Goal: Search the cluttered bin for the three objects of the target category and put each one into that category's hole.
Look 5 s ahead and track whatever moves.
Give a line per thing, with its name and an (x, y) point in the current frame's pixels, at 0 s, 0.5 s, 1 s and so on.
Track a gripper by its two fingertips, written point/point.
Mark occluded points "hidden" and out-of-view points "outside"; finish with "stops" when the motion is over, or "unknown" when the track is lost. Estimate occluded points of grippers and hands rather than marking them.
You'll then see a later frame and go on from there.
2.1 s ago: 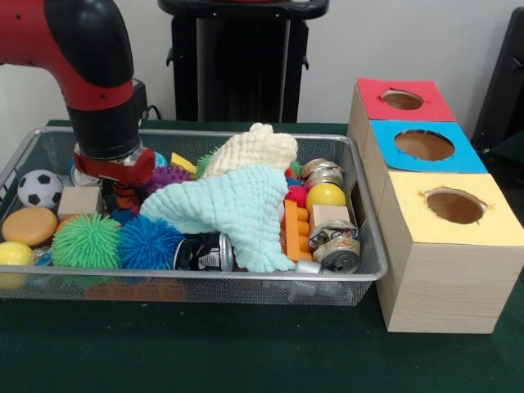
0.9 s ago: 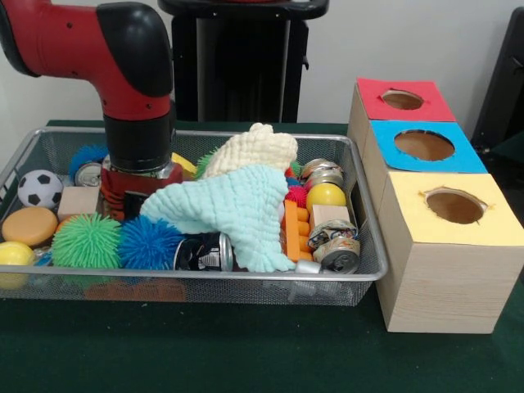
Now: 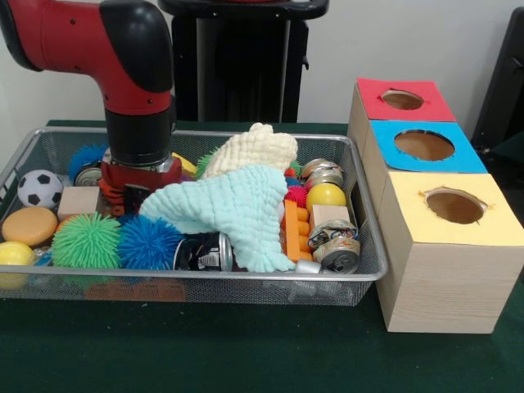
gripper: (157, 228)/(131, 224) (152, 190)/(126, 185) (149, 186)/(123, 180) (152, 187)/(127, 182) (143, 180)/(117, 174) (124, 169)/(97, 163) (121, 174)/(95, 168) (141, 192)/(115, 187) (142, 201)/(116, 197) (133, 192)/(108, 188) (133, 189)/(106, 186)

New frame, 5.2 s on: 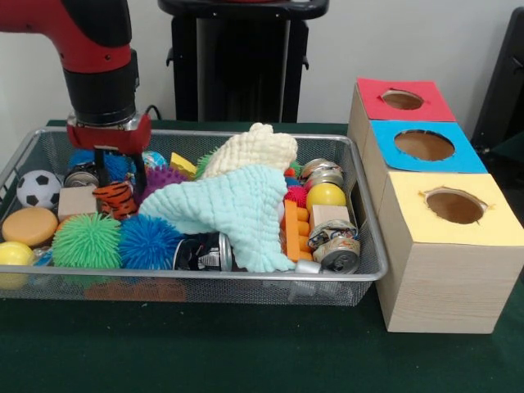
orange striped plush tiger: (118, 201) (122, 206) (126, 209) (131, 210) (133, 210) (135, 207) (136, 201) (144, 188) (148, 164) (162, 131) (192, 103)
gripper: (133, 190)/(106, 188) (143, 203)/(116, 206) (147, 205)/(120, 209) (156, 205)/(128, 210) (150, 203)/(126, 207) (136, 198)/(136, 198) (138, 195)/(138, 195) (141, 178)/(141, 178) (147, 159)/(147, 159) (149, 118)/(149, 118) (182, 85)/(182, 85)

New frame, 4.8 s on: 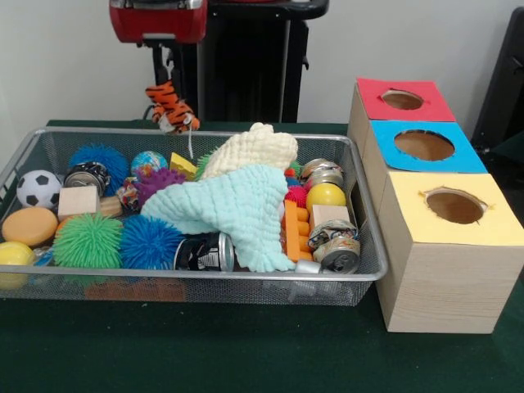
orange striped plush tiger: (172, 110) (223, 93) (305, 103) (350, 105) (384, 102) (399, 98) (400, 101) (395, 113) (390, 107) (390, 103) (392, 102)
gripper: (168, 93)/(168, 93) (228, 77)/(228, 77) (302, 91)/(302, 91) (359, 97)/(359, 97) (383, 88)/(383, 88) (397, 84)/(397, 84) (395, 89)/(395, 89) (381, 107)/(381, 107) (377, 99)/(377, 99) stops

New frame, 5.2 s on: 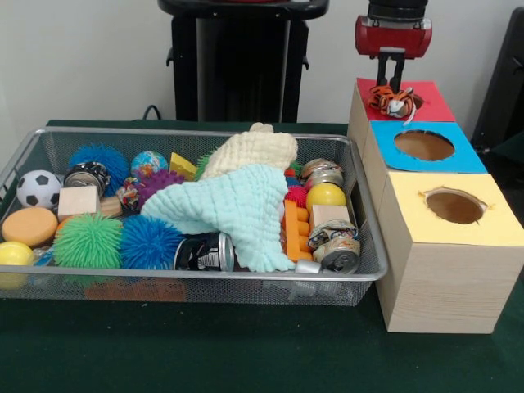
gripper: (381, 99)/(381, 99) (384, 98)/(384, 98) (403, 101)/(377, 99) (402, 101)/(376, 100) (389, 91)/(363, 91) (368, 60)/(342, 59) (377, 57)/(351, 57) (378, 56)/(352, 56) (367, 56)/(341, 56) (348, 58)/(340, 58) (340, 59)/(340, 59)

